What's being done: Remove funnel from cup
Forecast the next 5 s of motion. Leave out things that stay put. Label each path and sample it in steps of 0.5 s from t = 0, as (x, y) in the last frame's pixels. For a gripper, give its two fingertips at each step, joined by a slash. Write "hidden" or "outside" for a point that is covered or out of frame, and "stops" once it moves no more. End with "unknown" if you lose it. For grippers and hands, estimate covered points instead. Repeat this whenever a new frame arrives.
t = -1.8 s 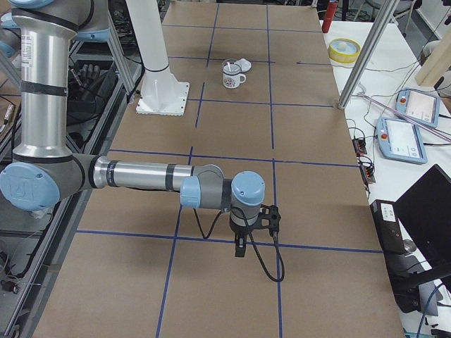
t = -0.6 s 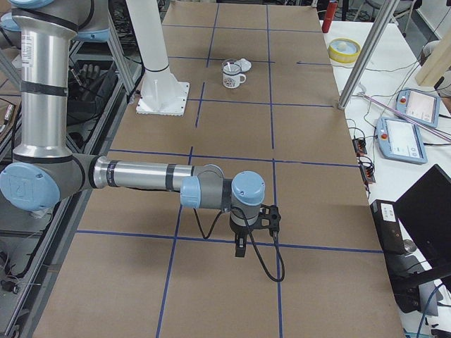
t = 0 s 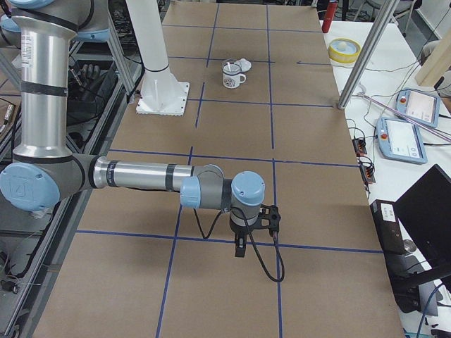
clear glass funnel: (231, 68) (231, 68) (231, 68) (231, 68) (231, 68) (231, 68) (231, 68) (232, 68) (239, 55) (249, 38) (260, 27)
robot's left gripper: outside outside/(264, 4) (250, 24)/(250, 32) (241, 38)/(240, 47) (236, 55)/(235, 66) (234, 65)/(233, 75) (234, 71)/(233, 78) (234, 74)/(233, 77) (232, 72)/(232, 72) (240, 46)/(240, 47) (263, 25)/(264, 25)

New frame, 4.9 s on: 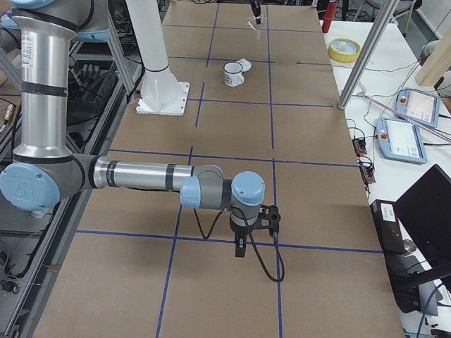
clear glass funnel: (256, 24) (271, 38) (286, 51) (292, 61) (289, 67) (286, 73) stops
robot's left gripper: (257, 27)/(257, 28) (287, 27)/(287, 27) (300, 41)/(300, 41) (294, 61)/(295, 61) (289, 70)/(290, 69) (286, 73)/(290, 70) (284, 69)/(293, 64) (278, 61)/(286, 58) (268, 48)/(274, 51) (264, 37)/(266, 43) (263, 37)/(264, 44)

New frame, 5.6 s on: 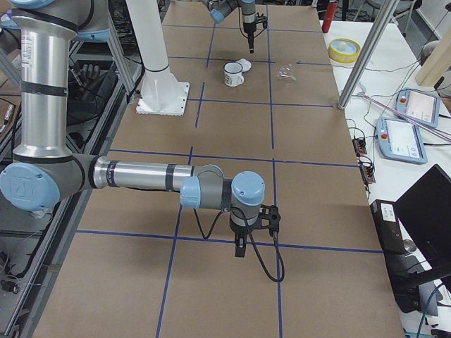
white lid with knob: (243, 66) (243, 66) (243, 66) (243, 66) (243, 66) (243, 66) (243, 56) (244, 46) (241, 46) (236, 56) (236, 61)
robot's left gripper: (251, 48)/(251, 56) (244, 55)/(243, 63) (243, 58)/(243, 65) (243, 59)/(243, 65) (243, 61)/(243, 66) (243, 62)/(243, 66) (243, 59)/(243, 63) (246, 41)/(246, 45) (241, 42)/(241, 45) (236, 54)/(237, 58) (236, 59)/(237, 62)

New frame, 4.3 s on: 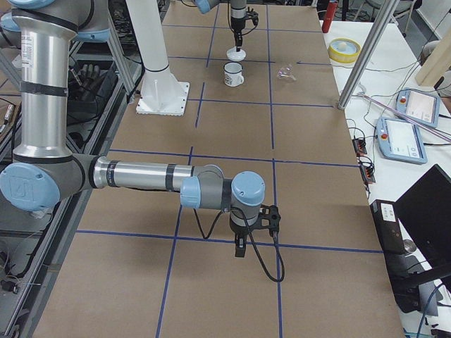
white lid with knob: (236, 54) (236, 60) (235, 64) stops
robot's left gripper: (237, 51)/(238, 54) (236, 58)/(237, 61) (236, 60)/(237, 63) (236, 60)/(237, 63) (234, 61)/(235, 65) (234, 61)/(235, 65) (234, 62)/(235, 65) (234, 62)/(235, 65) (235, 62)/(235, 66) (234, 59)/(236, 67) (235, 56)/(236, 65)

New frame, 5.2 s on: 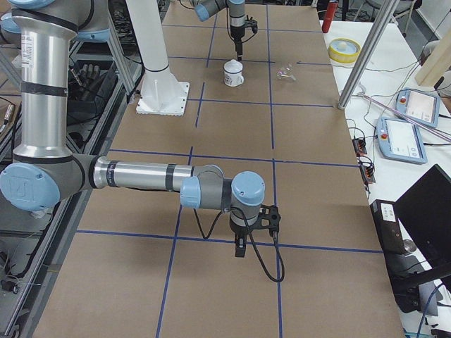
robot's left gripper: (238, 54)/(239, 62) (261, 33)/(263, 40) (272, 13)/(273, 20) (271, 0)/(270, 8) outside outside stops

